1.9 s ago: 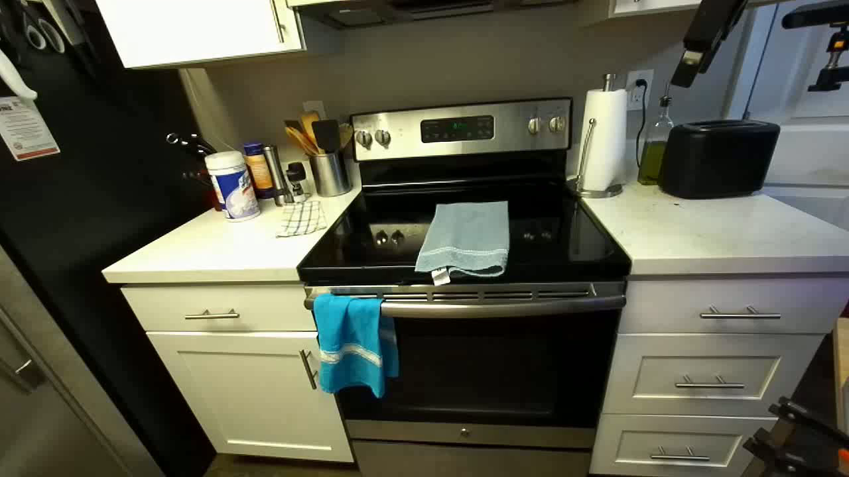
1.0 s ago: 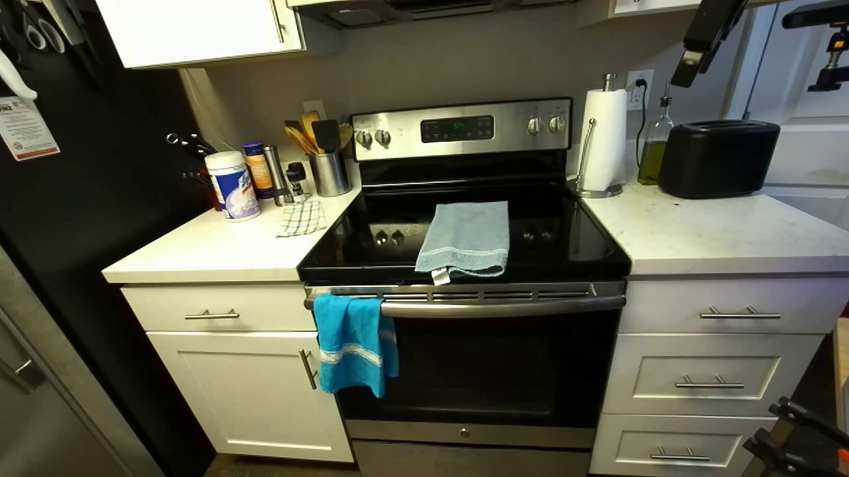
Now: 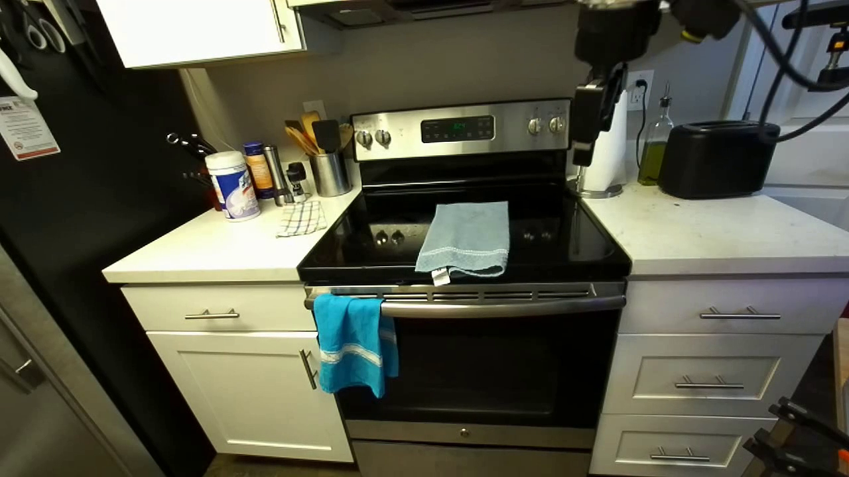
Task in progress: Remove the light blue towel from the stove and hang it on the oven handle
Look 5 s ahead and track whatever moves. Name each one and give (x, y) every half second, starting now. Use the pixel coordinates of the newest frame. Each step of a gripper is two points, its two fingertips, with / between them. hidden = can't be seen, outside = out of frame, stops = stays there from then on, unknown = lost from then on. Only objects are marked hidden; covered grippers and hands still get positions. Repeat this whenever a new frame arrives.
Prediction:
gripper: (600, 130)/(581, 162) (535, 172)/(514, 210) (519, 209)/(504, 251) (511, 217)/(504, 261) (490, 223)/(485, 266) (468, 236)/(462, 278) (461, 233)/(454, 273) (460, 233)/(452, 272) (460, 234)/(452, 273) (463, 252)/(458, 291) (458, 246)/(453, 285)

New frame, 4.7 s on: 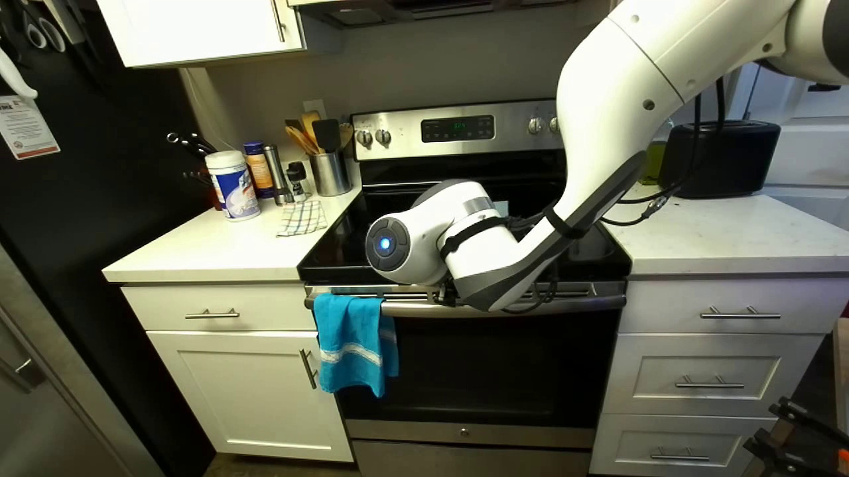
light blue towel: (466, 240) (466, 240) (466, 240) (466, 240) (466, 240) (466, 240) hidden hidden hidden (470, 227) (483, 208)
gripper: (462, 250)/(456, 290) (457, 246)/(452, 285) (458, 241)/(452, 278) (456, 235)/(449, 272) (459, 232)/(453, 269) (462, 243)/(458, 267) (462, 259)/(461, 265) (463, 258)/(462, 261) (476, 220)/(475, 223) (497, 192)/(496, 195) (509, 158)/(508, 162)

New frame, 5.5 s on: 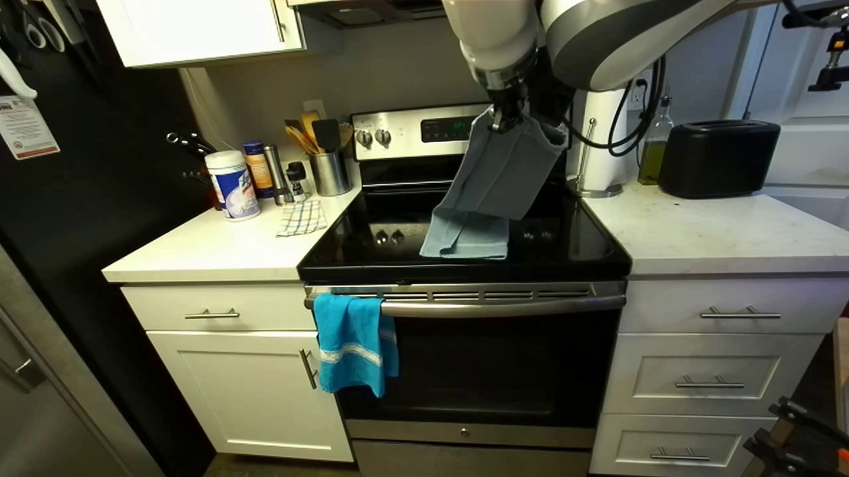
light blue towel: (492, 183) (501, 151) (513, 131) (527, 127) (554, 152) (584, 176) (583, 169) (583, 161) (577, 152) (552, 146) (547, 143)
gripper: (518, 114)/(516, 118) (528, 63)/(525, 66) (553, 4)/(550, 7) outside outside outside outside outside outside outside outside

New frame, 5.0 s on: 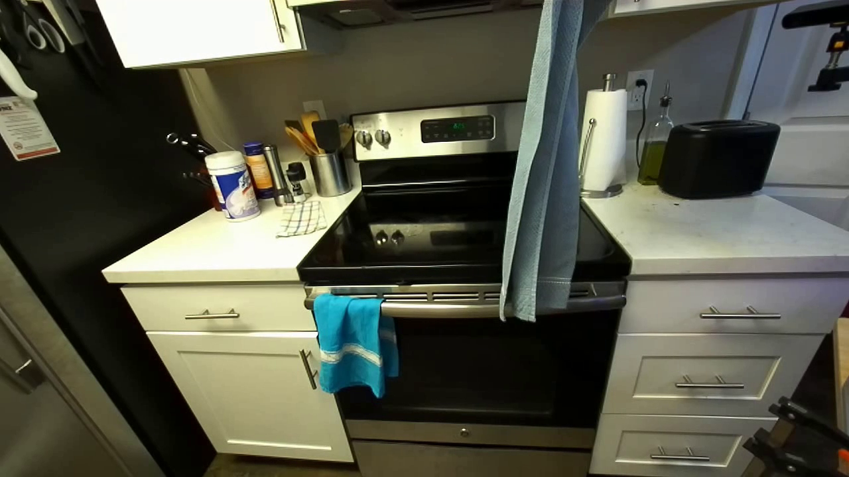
light blue towel: (547, 143) (538, 141) (524, 147) (510, 158) (500, 176) (492, 202) (484, 227) (479, 252) (485, 281) (493, 312) (488, 337)
gripper: outside outside outside outside (513, 28)/(510, 29) (498, 73)/(495, 75) (488, 104)/(485, 106) (483, 135)/(481, 137) (493, 174)/(492, 177) (503, 218)/(503, 221) (491, 282)/(492, 285)

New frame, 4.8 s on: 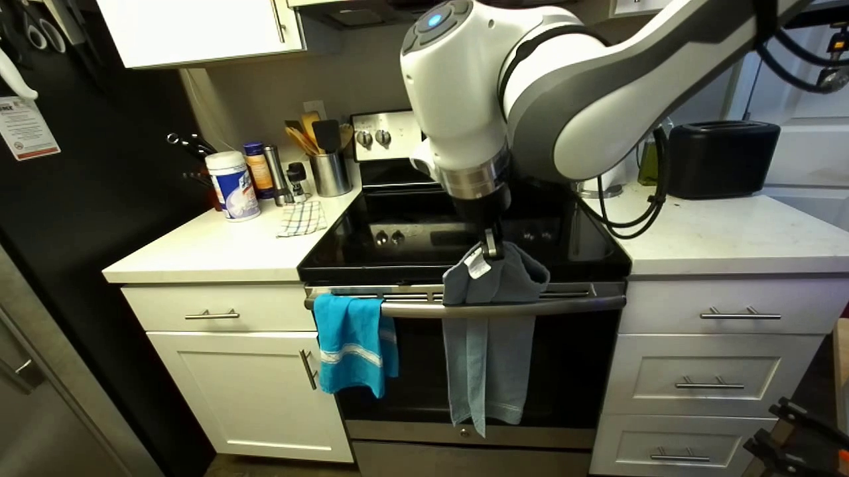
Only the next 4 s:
light blue towel: (491, 329) (485, 348) (474, 361) (464, 371) (462, 376) hidden hidden hidden hidden
gripper: (496, 251)/(497, 254) (485, 323)/(486, 327) (459, 346)/(461, 350) (443, 377)/(445, 382) (450, 397)/(452, 402) (455, 414)/(458, 419) (455, 411)/(466, 436) (447, 394)/(471, 445) (442, 370)/(457, 428)

